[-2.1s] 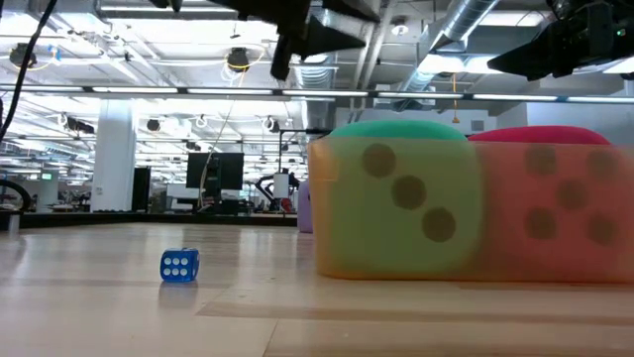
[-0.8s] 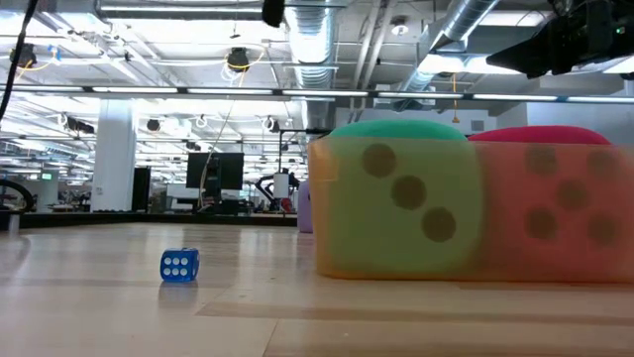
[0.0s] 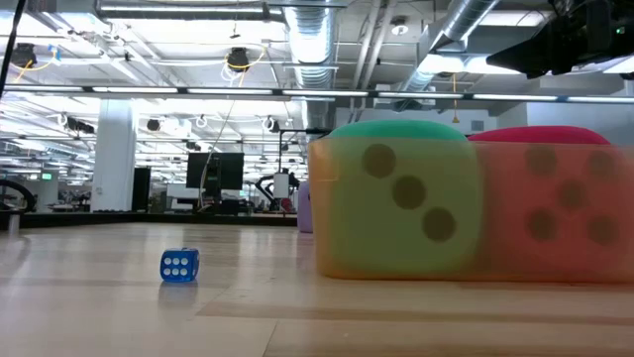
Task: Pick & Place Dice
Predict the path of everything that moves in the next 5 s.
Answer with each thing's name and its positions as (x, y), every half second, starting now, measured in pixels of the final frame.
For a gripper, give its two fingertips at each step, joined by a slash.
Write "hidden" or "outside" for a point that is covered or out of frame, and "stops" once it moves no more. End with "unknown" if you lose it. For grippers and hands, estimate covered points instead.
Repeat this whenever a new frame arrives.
small blue die: (179, 265) (179, 265) (179, 265) (179, 265) (179, 265) (179, 265) (179, 265) (179, 265) (164, 265) (127, 265) (120, 265)
robot's left gripper: outside (382, 11)/outside (245, 90)/(256, 72) (233, 111)/(237, 96) (242, 107)/(248, 91) (279, 102)/(291, 85) (276, 117)/(287, 103) (207, 170)/(215, 154) (196, 271)/(201, 261) (202, 221)/(206, 211) (152, 236)/(154, 231)

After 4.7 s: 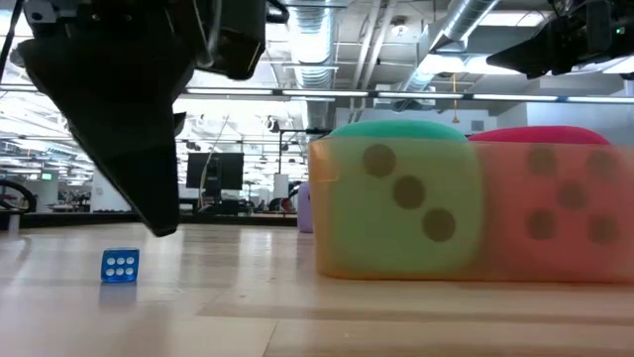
small blue die: (120, 265) (120, 265) (120, 265) (120, 265) (121, 264) hidden hidden hidden (357, 114) hidden hidden
robot's left gripper: (177, 230)/(180, 222) (147, 237)/(150, 232) (131, 238)/(130, 233) (126, 272)/(125, 274) (125, 273)/(124, 275) (125, 275)/(124, 275) (193, 213)/(196, 211) (305, 106)/(311, 103) (363, 121)/(369, 117) (370, 159)/(377, 156) (367, 159)/(383, 152)

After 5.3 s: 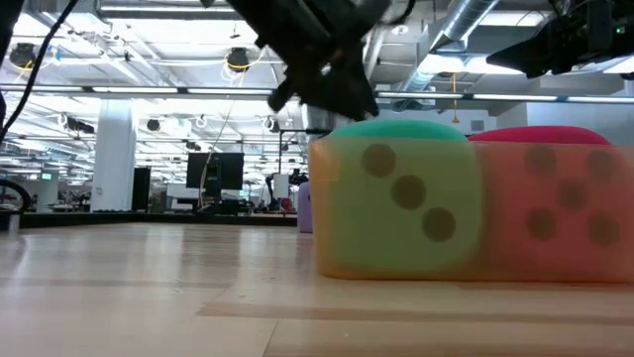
robot's left gripper: (364, 124)/(374, 118) (360, 109)/(361, 109) (381, 111)/(382, 111) (294, 72)/(294, 72) (226, 82)/(226, 82) (203, 91)/(203, 90) (202, 97)/(202, 97) stops
robot's right gripper: (486, 62)/(486, 62) (486, 61)/(486, 61) (486, 61)/(486, 61) (487, 70)/(487, 70) (485, 60)/(485, 60) (485, 60)/(485, 60) (485, 60)/(485, 60) (485, 60)/(485, 60) (470, 43)/(470, 43) (406, 56)/(406, 56) (358, 94)/(358, 94)

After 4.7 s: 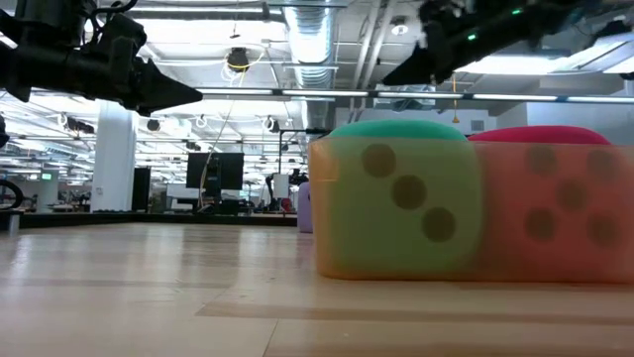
robot's right gripper: (384, 80)/(384, 80) (350, 100)/(350, 100) (334, 107)/(334, 107) (337, 108)/(337, 108) (341, 116)/(341, 116) (341, 115)/(341, 115) (341, 115)/(341, 115) (341, 115)/(341, 115) (340, 116)/(339, 118) stops

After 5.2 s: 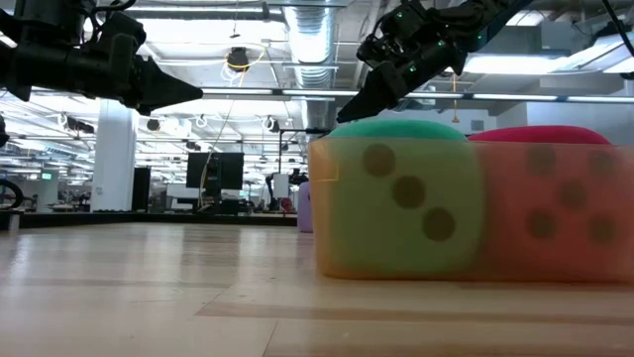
robot's right gripper: (338, 115)/(337, 120) (336, 112)/(336, 119) (335, 110)/(335, 118) (336, 111)/(335, 117) (336, 111)/(335, 118) (336, 111)/(335, 118) (338, 113)/(336, 119) (337, 113)/(335, 119) (337, 113)/(336, 120) (323, 159)/(326, 163) (315, 167)/(318, 172)

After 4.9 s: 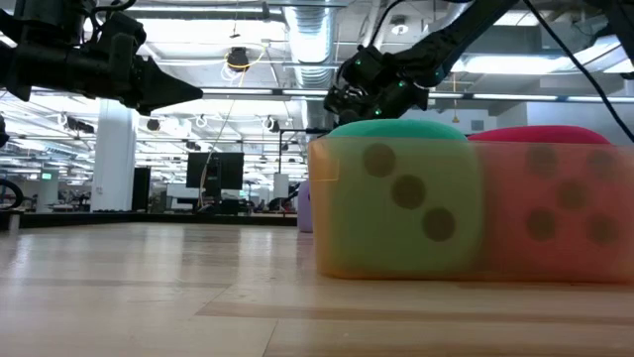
robot's right gripper: (314, 168)/(318, 172) (313, 164)/(317, 169) (312, 166)/(317, 170) (310, 163)/(315, 167) (309, 162)/(315, 166) (309, 159)/(315, 164) (313, 163)/(317, 167) (313, 164)/(318, 167) (309, 179)/(314, 181) stops

